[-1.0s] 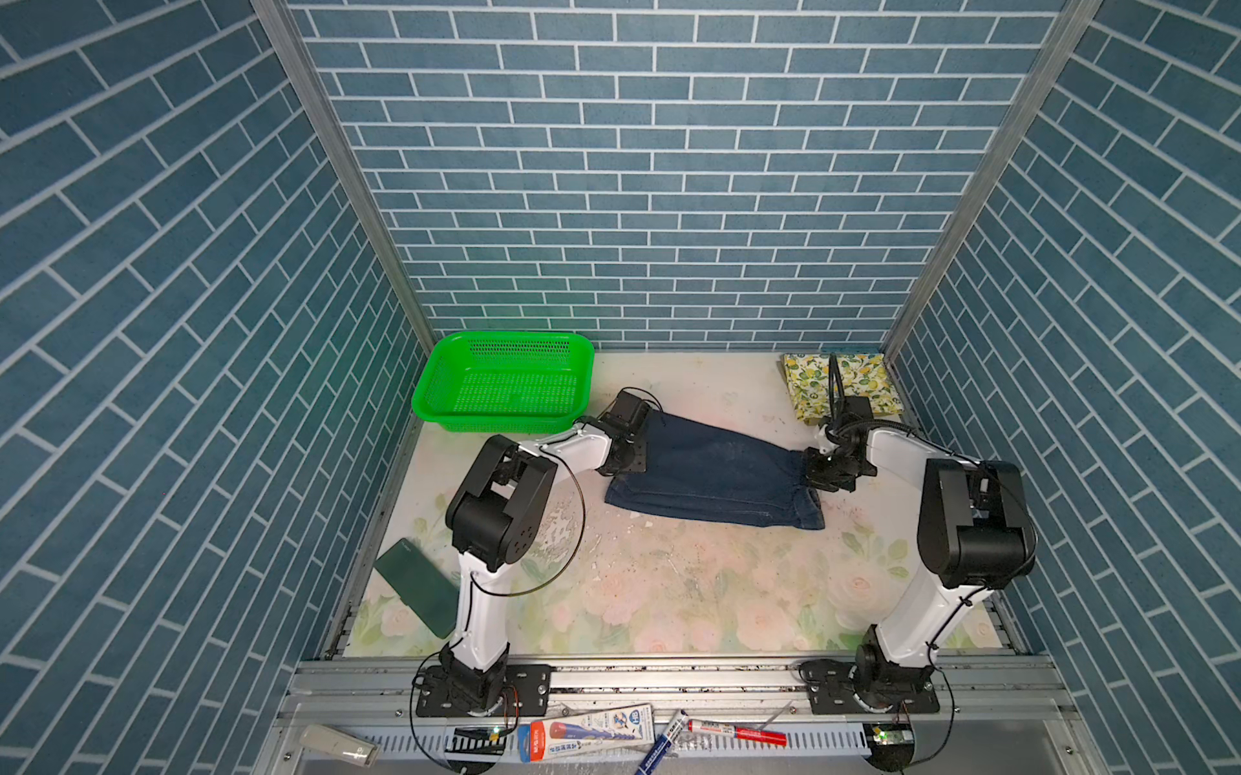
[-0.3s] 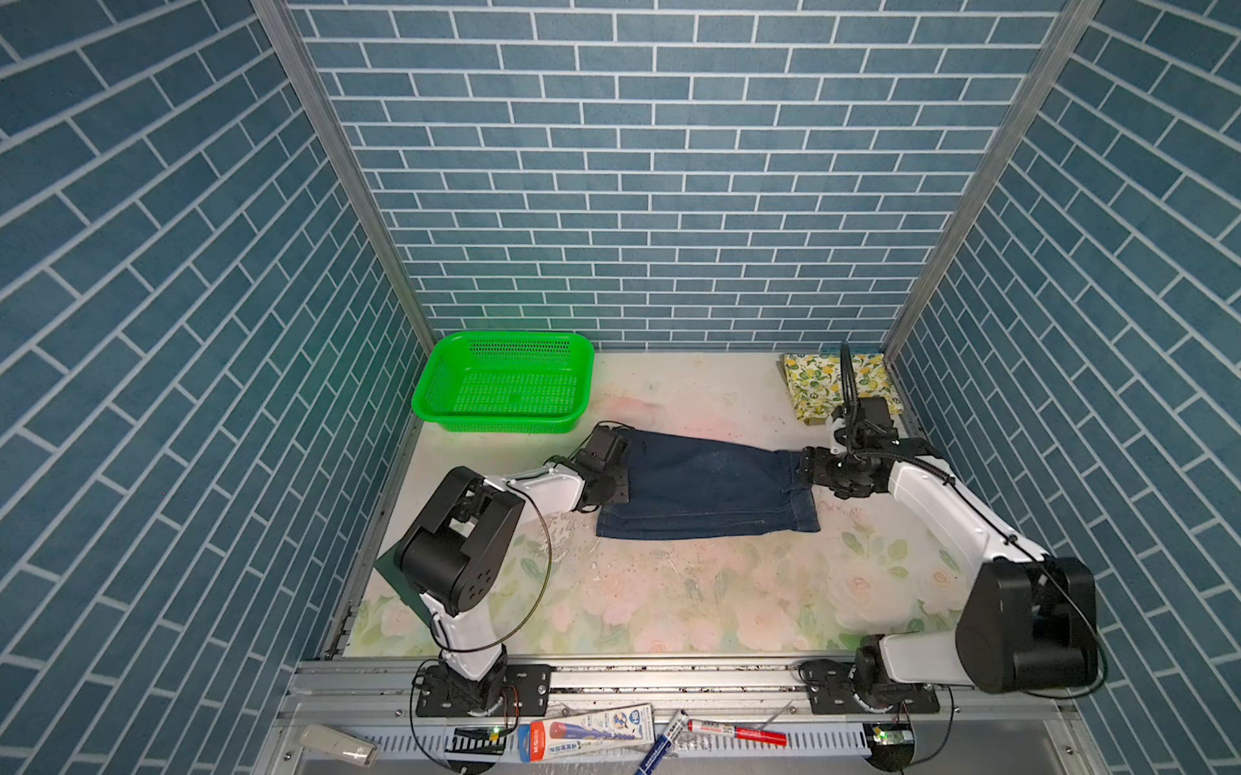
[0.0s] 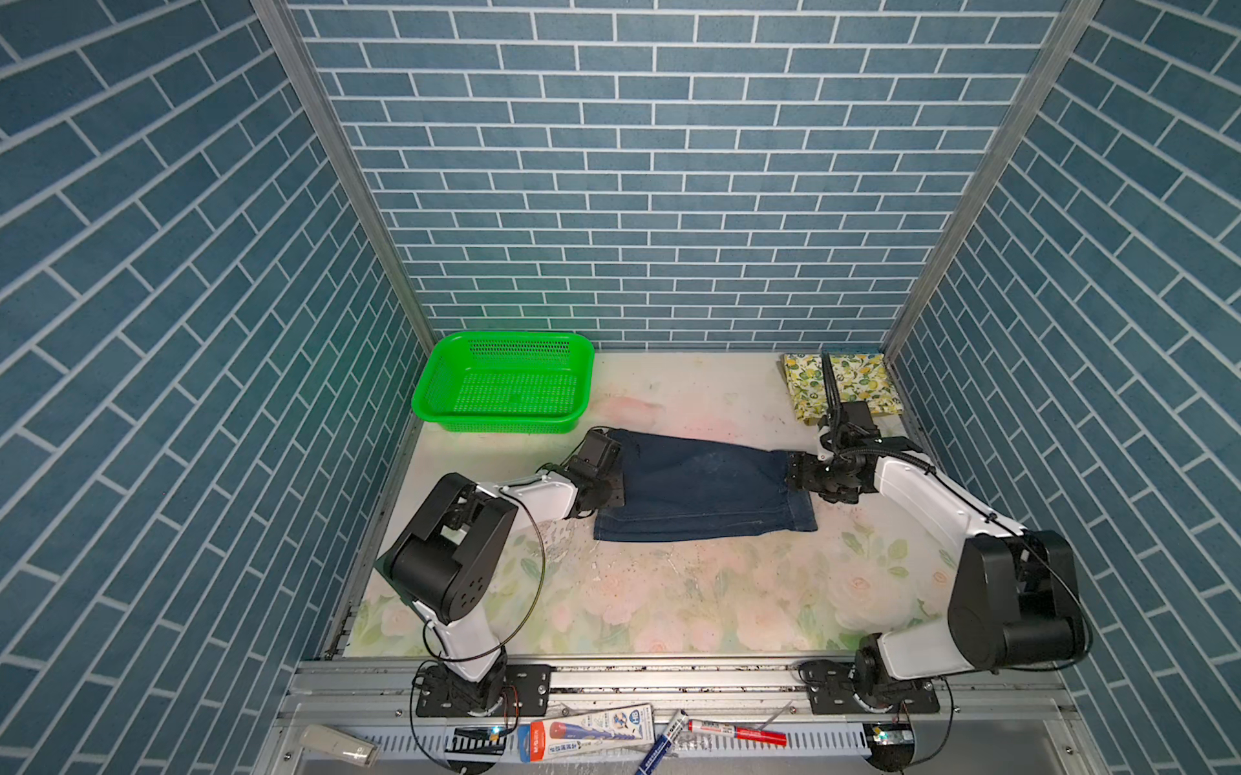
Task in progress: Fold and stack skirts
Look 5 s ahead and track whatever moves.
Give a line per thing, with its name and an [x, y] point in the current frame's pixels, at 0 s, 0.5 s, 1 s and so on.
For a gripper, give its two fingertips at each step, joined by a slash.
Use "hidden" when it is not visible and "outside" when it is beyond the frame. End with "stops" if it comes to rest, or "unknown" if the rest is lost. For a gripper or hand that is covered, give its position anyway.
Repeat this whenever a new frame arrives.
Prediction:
dark blue denim skirt: [698, 486] [692, 488] [692, 488] [694, 490] [696, 492] [682, 495] [677, 500] stops
robot's left gripper: [610, 492]/[612, 492] [605, 493]/[607, 493] [605, 493]/[607, 493] [617, 495]/[619, 495] [637, 499]/[639, 499] [637, 504]/[638, 504] [638, 504]/[639, 503] [590, 525]/[618, 519] [614, 465]/[645, 463] [624, 480]/[631, 481] [625, 475]/[626, 475]
robot's right gripper: [785, 481]/[822, 489] [777, 490]/[808, 501] [786, 492]/[787, 492] [805, 481]/[808, 481] [762, 456]/[765, 455] [661, 450]/[677, 455] [683, 438]/[711, 446] [728, 461]/[756, 470] [718, 474]/[745, 481] [714, 473]/[742, 482] [684, 449]/[708, 459]

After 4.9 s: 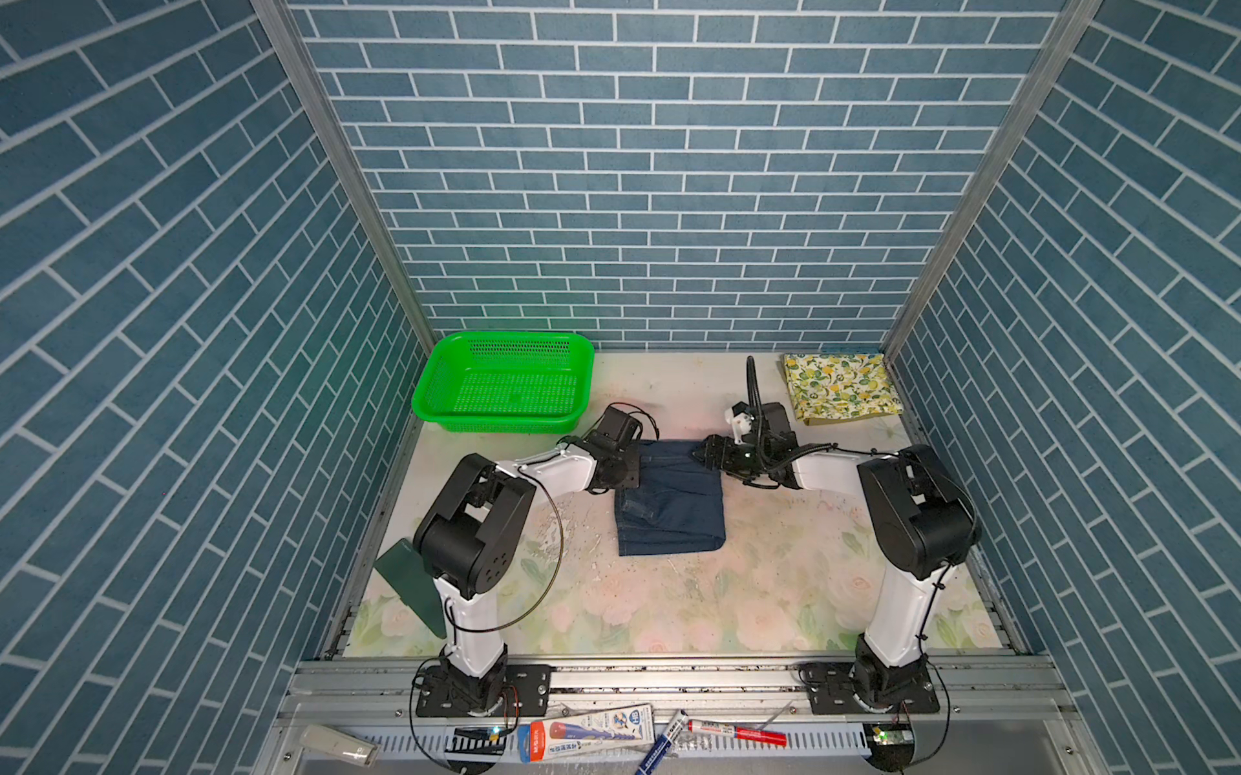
dark blue denim skirt: [669, 498] [673, 488] [678, 485] [718, 424] [776, 362] [819, 340] [837, 372] [842, 386] stops
robot's left gripper: [625, 476]/[626, 476] [627, 471]/[628, 471] [621, 472]/[632, 471] [622, 449]/[658, 442] [630, 461]/[664, 453] [631, 462]/[664, 453] [633, 463]/[666, 455] [629, 465]/[664, 457] [566, 431]/[615, 424] [493, 453]/[542, 450] [490, 443]/[539, 443]
robot's right gripper: [690, 455]/[715, 465] [673, 439]/[691, 446] [680, 441]/[683, 442] [722, 384]/[726, 385] [799, 318]/[803, 321] [853, 299]/[856, 303] [885, 360]/[886, 365] [899, 363]/[914, 402] [889, 384]/[920, 420] [836, 472]/[880, 488] [839, 452]/[885, 463]

